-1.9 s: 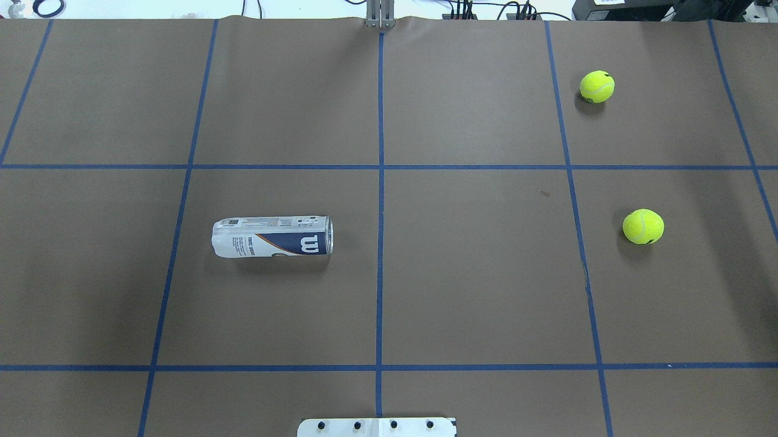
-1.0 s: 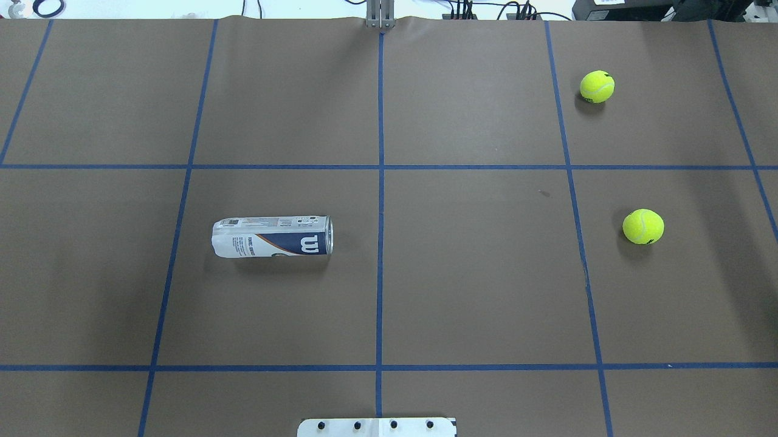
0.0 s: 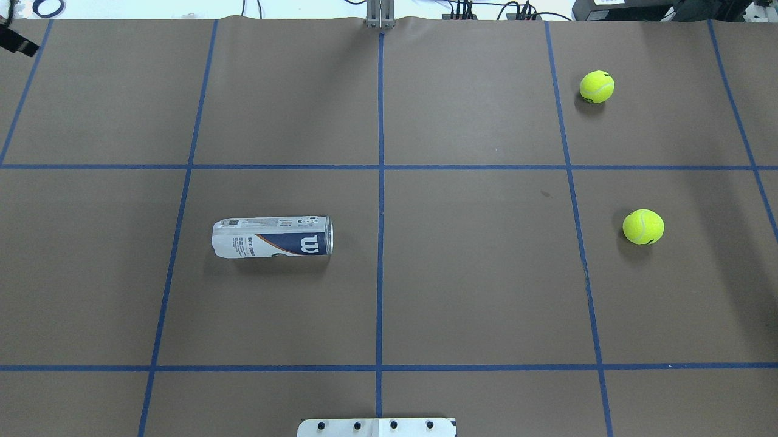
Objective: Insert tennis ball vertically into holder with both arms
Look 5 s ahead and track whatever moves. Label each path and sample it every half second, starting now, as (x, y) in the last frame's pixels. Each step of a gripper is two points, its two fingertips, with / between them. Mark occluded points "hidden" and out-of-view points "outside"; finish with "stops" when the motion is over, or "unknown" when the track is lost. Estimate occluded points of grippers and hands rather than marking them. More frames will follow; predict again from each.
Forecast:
robot's left gripper: outside/(27, 51) (120, 34)/(150, 71) (211, 80)/(226, 125) (293, 147)/(300, 192) (330, 169)/(333, 214) (335, 194)/(336, 239) (331, 201)/(332, 245) (327, 202)/(327, 245) (330, 214)/(329, 258) stops

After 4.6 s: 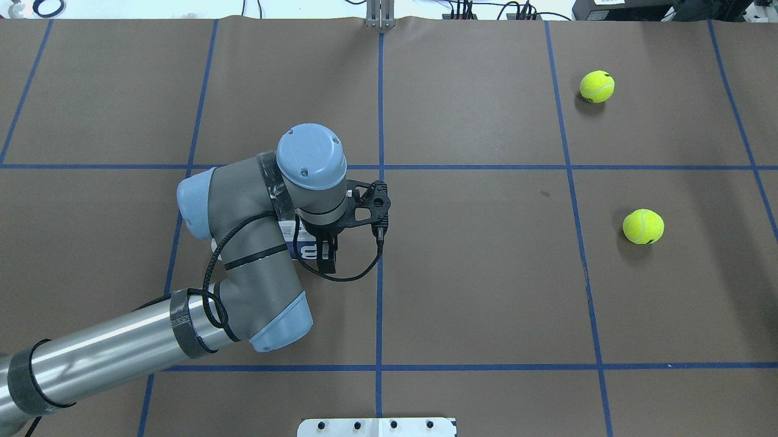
white and blue tennis ball can: (272, 239) (272, 242) (272, 245) (273, 246) (278, 239) (289, 227) (316, 203) (376, 183) (382, 174) (366, 170) (354, 169)
robot's left gripper: (329, 218)/(327, 261) (325, 218)/(324, 261) (328, 226)/(326, 268) (330, 230)/(328, 271) (332, 230)/(331, 266) (341, 209)/(340, 247) (368, 170)/(373, 212) (413, 135)/(431, 175) (400, 116)/(422, 151) (360, 119)/(381, 153) (349, 117)/(371, 149)

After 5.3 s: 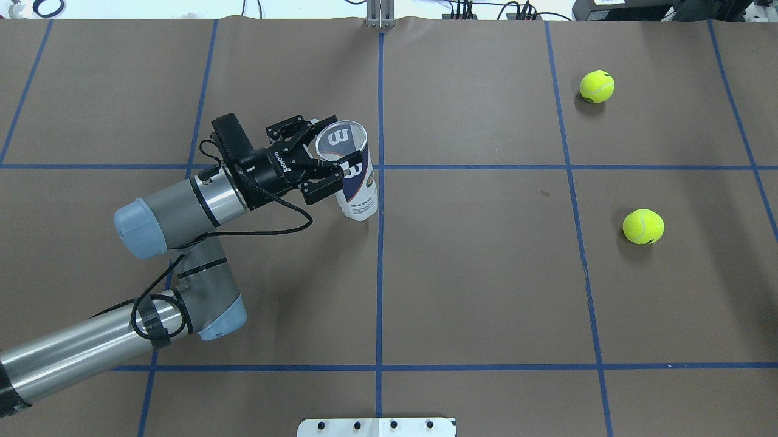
robot's left gripper: (340, 121)/(363, 153) (337, 122)/(360, 155) (336, 124)/(359, 156) (337, 126)/(359, 158) (336, 128)/(359, 161) (331, 126)/(358, 165) (332, 124)/(359, 163) (302, 111)/(328, 152) (265, 118)/(286, 162) (267, 153)/(282, 196) (274, 168)/(286, 210)

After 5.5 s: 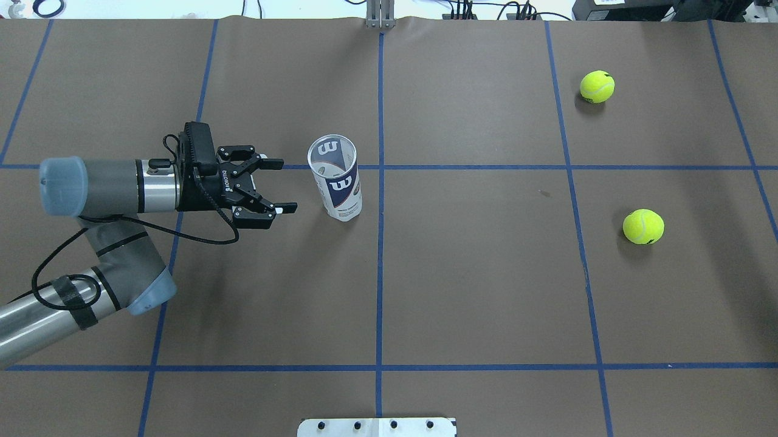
robot's left gripper: (288, 166)/(300, 206) (300, 178)/(311, 218) (313, 176)/(326, 216) (314, 176)/(327, 215) (314, 176)/(326, 215) stops
robot's right gripper: outside outside outside outside (726, 140)/(768, 135) (663, 180)/(703, 175) (638, 209)/(677, 201) (627, 226)/(666, 216) (624, 228)/(663, 217) (617, 227)/(655, 217) (620, 227)/(649, 219)

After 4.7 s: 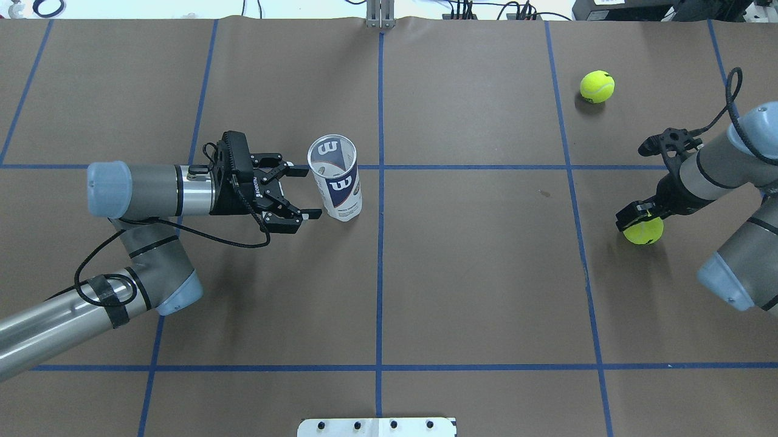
yellow tennis ball: (643, 227) (641, 220) (637, 187) (612, 151) (594, 135) (585, 127) (582, 126) (580, 124) (579, 124) (575, 124) (570, 123)
robot's left gripper: (309, 173)/(321, 212) (309, 173)/(321, 212) (310, 174)/(322, 213) (312, 177)/(325, 216) (321, 181)/(333, 220) (322, 182)/(334, 220) (320, 179)/(334, 217) (325, 175)/(340, 212) (327, 175)/(342, 212) (329, 174)/(344, 212) (335, 172)/(349, 210)
robot's right gripper: (618, 227)/(654, 217) (621, 221)/(648, 214) (617, 186)/(644, 181) (593, 148)/(619, 144) (574, 132)/(600, 128) (564, 125)/(591, 121) (561, 123)/(589, 119) (559, 120)/(586, 116) (557, 120)/(585, 116) stops

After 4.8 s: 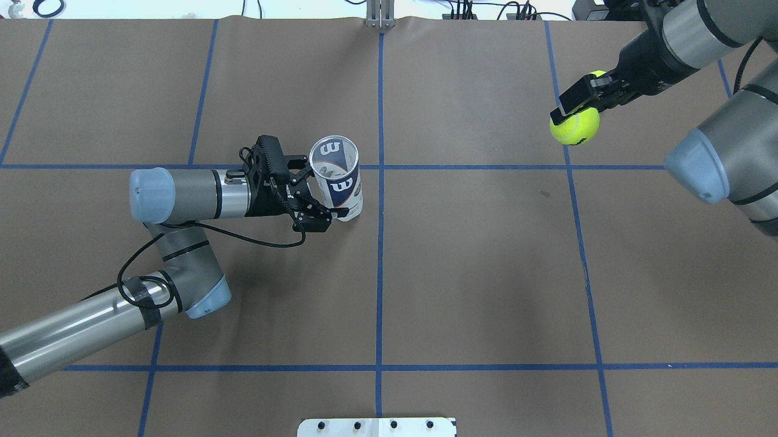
yellow tennis ball: (574, 124) (563, 123) (543, 120) (521, 123) (465, 131) (423, 132) (366, 124) (329, 120) (329, 125) (328, 133) (328, 137)
robot's right gripper: (553, 120)/(580, 115) (543, 120)/(570, 114) (521, 117)/(549, 113) (499, 119)/(528, 114) (447, 125)/(479, 122) (375, 130)/(410, 126) (320, 123)/(358, 118) (306, 114)/(344, 110) (306, 123)/(344, 118) (305, 131)/(343, 126) (306, 134)/(344, 129)

